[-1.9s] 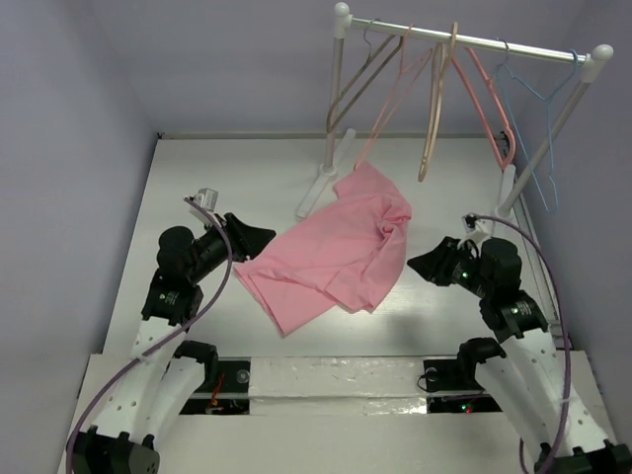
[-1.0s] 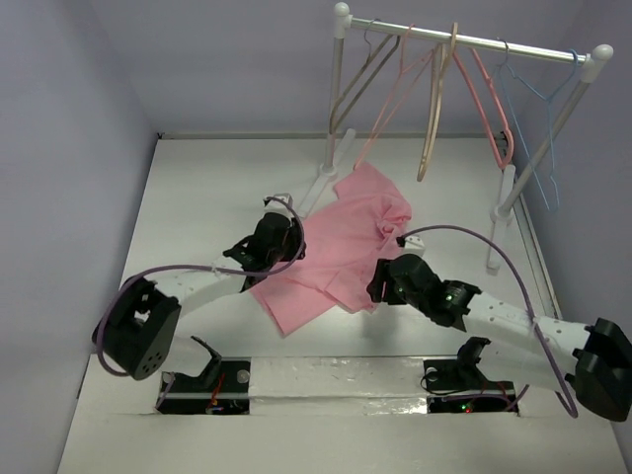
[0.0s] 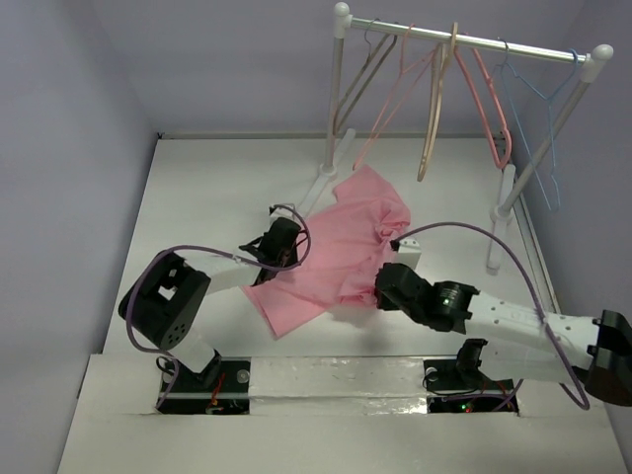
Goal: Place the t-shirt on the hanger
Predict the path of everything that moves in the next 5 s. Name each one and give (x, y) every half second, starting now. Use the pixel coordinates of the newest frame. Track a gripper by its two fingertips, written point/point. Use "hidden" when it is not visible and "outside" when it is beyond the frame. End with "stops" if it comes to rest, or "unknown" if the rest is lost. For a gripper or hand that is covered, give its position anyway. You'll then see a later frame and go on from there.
pink t-shirt: (328, 253) (334, 285) (334, 295) (334, 295) (324, 296) (310, 297) (304, 298) (298, 287) (275, 269) stops
robot's left gripper: (291, 255)/(292, 255) (253, 223)/(254, 223) (313, 258)/(323, 259) (312, 266)/(317, 266) (268, 241)/(269, 240) (275, 252)/(298, 250) (279, 256)/(287, 256) (276, 254)/(278, 254) (237, 222)/(240, 221) (300, 257)/(308, 258) (318, 255)/(327, 259)
robot's right gripper: (375, 291)/(375, 291) (350, 356)/(351, 356) (387, 284)/(394, 285) (410, 273)/(426, 278) (363, 269)/(363, 269) (335, 251)/(335, 251) (356, 256)/(356, 256) (361, 261)/(361, 261) (333, 272)/(333, 272) (335, 242)/(335, 242) (334, 238)/(334, 238)

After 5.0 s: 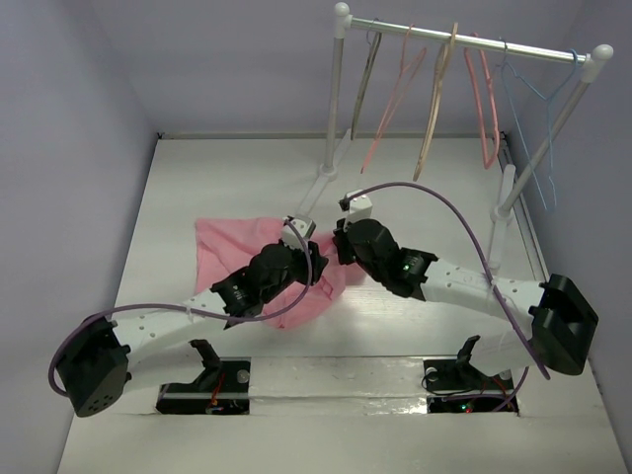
pink t-shirt: (275, 267) (275, 267) (275, 267) (275, 267) (275, 267) (276, 267) (279, 266) (286, 266) (290, 269) stops
robot's left gripper: (318, 255)/(327, 259) (326, 251)/(334, 255) (330, 248)/(332, 249) (331, 242)/(333, 243) (332, 240)/(333, 240) (327, 240)/(329, 240) (316, 241)/(318, 241) (324, 248)/(326, 249) stops
robot's right gripper: (334, 238)/(334, 238) (331, 240)/(331, 240) (330, 241)/(346, 236) (334, 264)/(343, 263) (324, 259)/(329, 258) (344, 258)/(344, 258) (372, 269)/(372, 269) (377, 242)/(384, 241) (369, 234)/(369, 234) (474, 123)/(483, 125) (546, 111)/(570, 120)

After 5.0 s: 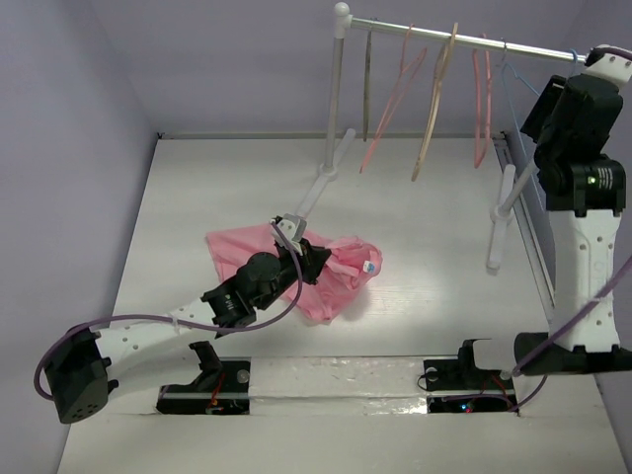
blue wire hanger: (532, 126) (531, 125) (535, 126) (541, 126) (548, 111) (498, 190) (450, 252) (426, 277) (414, 288) stops
robot's left gripper: (328, 249)/(330, 250) (329, 250)/(331, 251) (329, 251)/(331, 251) (330, 251)/(331, 252) (330, 251)/(331, 252) (329, 250)/(331, 251) (330, 250)/(332, 250) (340, 231)/(341, 231) (341, 221)/(343, 221) (347, 221)/(349, 221) (350, 223)/(351, 223)
robot's right gripper: (546, 111)/(570, 120) (533, 126)/(551, 131) (530, 131)/(541, 134) (536, 131)/(536, 131) (541, 123)/(541, 123) (502, 190)/(502, 190) (449, 266)/(449, 266) (432, 293)/(432, 293) (423, 302)/(423, 302) stops

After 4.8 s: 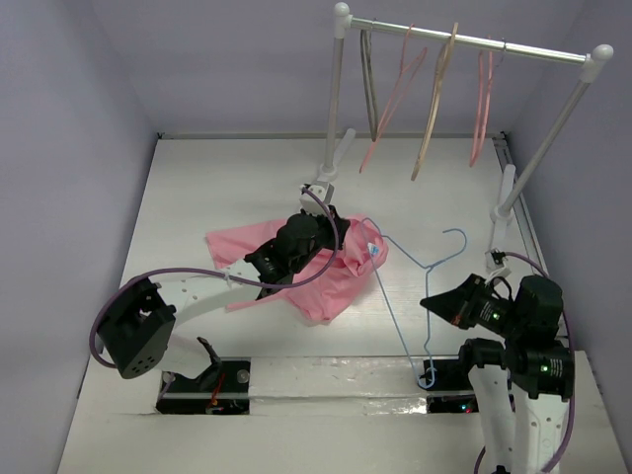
pink t-shirt: (297, 266) (298, 266) (300, 265) (295, 265) (294, 253) (290, 244) (286, 238) (284, 233) (286, 237) (281, 244) (278, 246)
blue wire hanger: (412, 288) (410, 287) (407, 277) (375, 290) (349, 259) (335, 236) (323, 217) (318, 206) (320, 212) (315, 217) (308, 221)
robot's left gripper: (347, 221)/(349, 221) (353, 224)/(354, 225) (361, 227)/(363, 227) (358, 229)/(360, 229) (323, 226)/(325, 227) (323, 233)/(325, 234) (315, 247)/(317, 248) (296, 252)/(306, 254) (291, 214)/(309, 215) (307, 194)/(327, 193) (311, 196)/(315, 195)
robot's right gripper: (420, 301)/(420, 301) (418, 299)/(418, 299) (416, 291)/(416, 291) (382, 295)/(382, 295) (343, 276)/(343, 276) (336, 266)/(336, 266) (318, 230)/(318, 230) (320, 230)/(320, 230) (323, 237)/(323, 237) (319, 243)/(319, 243) (312, 247)/(312, 247)

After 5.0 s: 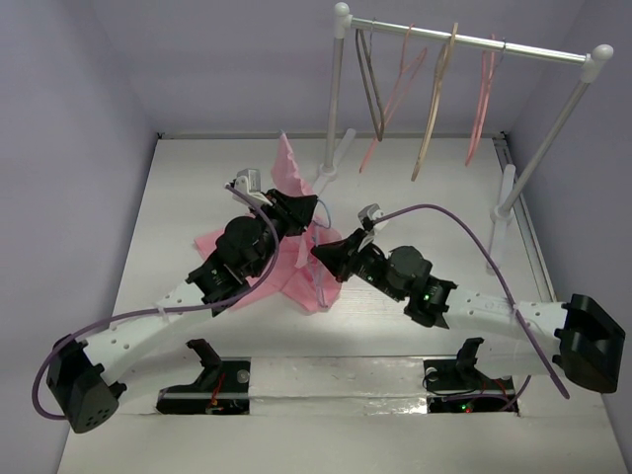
pink t-shirt: (278, 246) (279, 244) (278, 240) (277, 239) (275, 238) (278, 239) (278, 240) (276, 240) (274, 238) (269, 231) (268, 232)
blue wire hanger: (308, 221) (307, 216) (296, 211) (291, 212) (287, 212) (289, 210) (288, 213) (286, 213) (284, 211) (279, 201) (277, 199)
robot's left gripper: (311, 196)/(315, 195) (308, 196)/(310, 196) (296, 193)/(298, 192) (289, 192)/(291, 191) (289, 192)/(291, 191) (290, 192)/(292, 191) (290, 192)/(292, 191) (289, 193)/(291, 192) (288, 194)/(290, 193) (280, 183)/(282, 183) (275, 170)/(277, 170)
robot's right gripper: (312, 247)/(312, 247) (309, 249)/(311, 247) (327, 255)/(327, 255) (310, 270)/(313, 268) (304, 256)/(311, 254) (323, 246)/(330, 245) (293, 262)/(296, 261) (291, 259)/(298, 257) (298, 250)/(301, 250) (301, 265)/(301, 265) (302, 290)/(302, 290)

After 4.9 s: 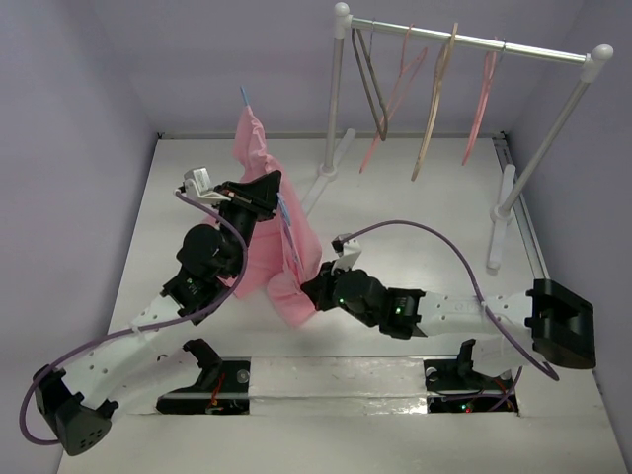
pink t-shirt: (267, 227) (273, 249) (272, 254) (271, 260) (271, 261) (272, 261) (273, 261) (273, 261) (274, 260) (275, 257) (276, 254)
blue wire hanger: (276, 195) (279, 214) (281, 222) (283, 230) (284, 233) (282, 234) (281, 236) (286, 241) (292, 246) (295, 239) (298, 229)
robot's left gripper: (274, 170)/(276, 169) (280, 198)/(281, 198) (284, 211)/(286, 210) (289, 214)/(290, 213) (290, 215)/(292, 214) (287, 214)/(288, 213) (287, 215)/(288, 213) (273, 203)/(283, 196) (264, 187)/(274, 180) (271, 184)/(273, 183) (253, 170)/(255, 169)
robot's right gripper: (302, 286)/(302, 286) (292, 281)/(292, 281) (293, 287)/(306, 280) (288, 266)/(299, 260) (282, 250)/(292, 244) (287, 234)/(291, 233) (289, 228)/(289, 228) (300, 233)/(300, 233) (308, 239)/(308, 239) (308, 241)/(308, 241) (311, 249)/(311, 249)

